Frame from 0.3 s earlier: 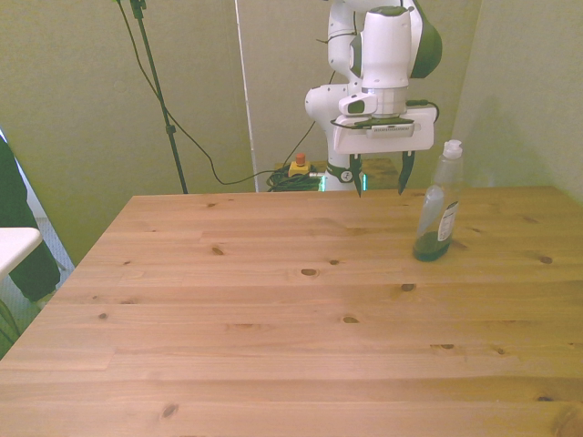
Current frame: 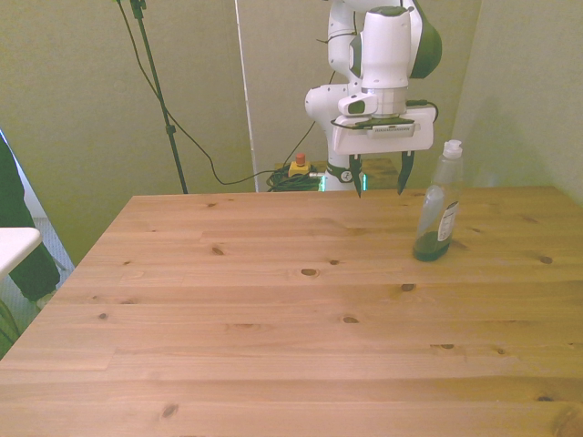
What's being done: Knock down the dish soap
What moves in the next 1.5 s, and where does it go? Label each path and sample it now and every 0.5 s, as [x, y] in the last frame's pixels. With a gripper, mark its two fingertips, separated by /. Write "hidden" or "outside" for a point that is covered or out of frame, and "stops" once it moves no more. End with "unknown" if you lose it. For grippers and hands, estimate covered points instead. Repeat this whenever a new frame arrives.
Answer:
robot gripper: [360, 198]/[400, 194] [375, 185]/[406, 182] [391, 180]/[410, 179] [416, 188]/[423, 187]

